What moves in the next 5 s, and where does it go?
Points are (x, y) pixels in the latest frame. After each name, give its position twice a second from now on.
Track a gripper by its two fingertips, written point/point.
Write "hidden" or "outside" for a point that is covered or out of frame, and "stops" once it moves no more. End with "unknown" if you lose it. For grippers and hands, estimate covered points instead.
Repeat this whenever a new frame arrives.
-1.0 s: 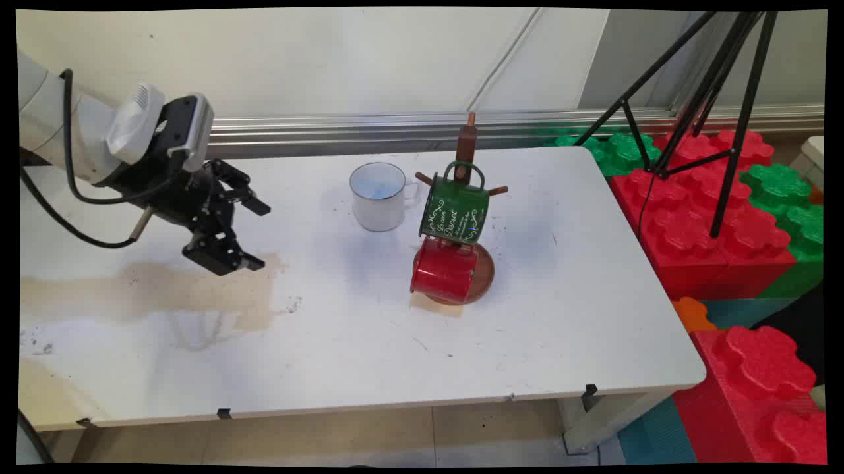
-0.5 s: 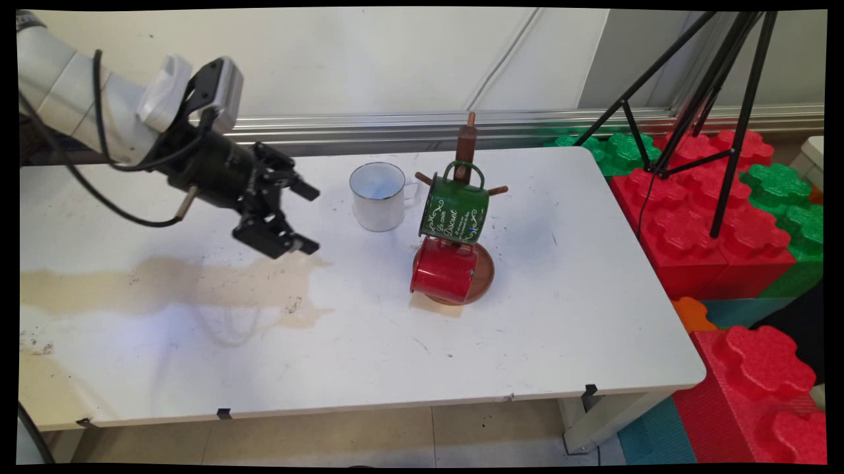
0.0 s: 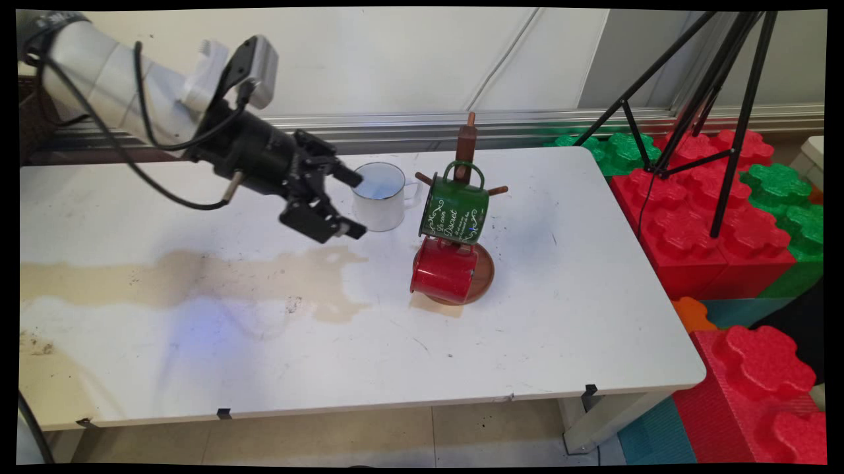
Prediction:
black robot gripper: (364, 232)/(361, 180) (411, 224)/(404, 174) (440, 225)/(435, 180) (449, 230)/(443, 188) (454, 221)/(451, 210) (440, 217)/(439, 211) (439, 224)/(438, 216) (443, 224)/(442, 216) (447, 222)/(446, 214) (450, 223)/(449, 215) (448, 235)/(447, 227)

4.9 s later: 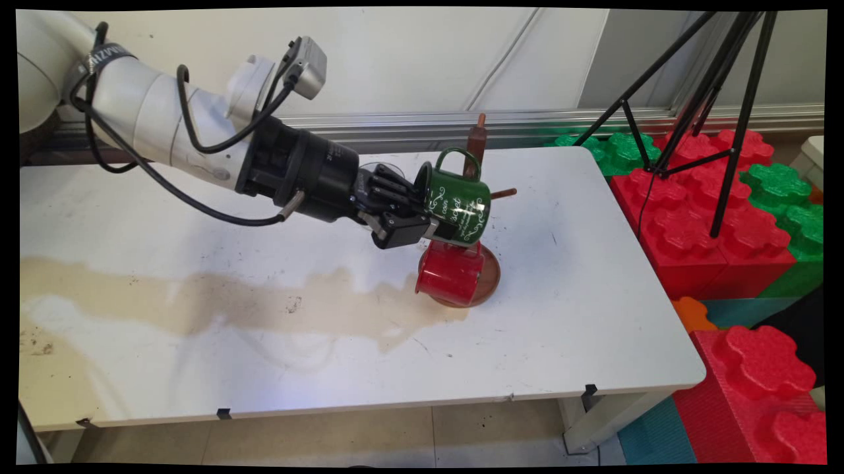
green mug with white lettering: (455, 203) (456, 218) (429, 241) (371, 223) (316, 192) (294, 188) (277, 194) (273, 206) (276, 214) (278, 217) (280, 220)
black robot gripper: (447, 230)/(446, 222) (449, 247)/(448, 239) (417, 271)/(417, 263) (355, 252)/(356, 244) (301, 219)/(303, 212) (280, 212)/(283, 205) (266, 214)/(268, 208) (262, 223)/(265, 217) (263, 230)/(266, 224) (265, 235)/(269, 228) (267, 240)/(271, 233)

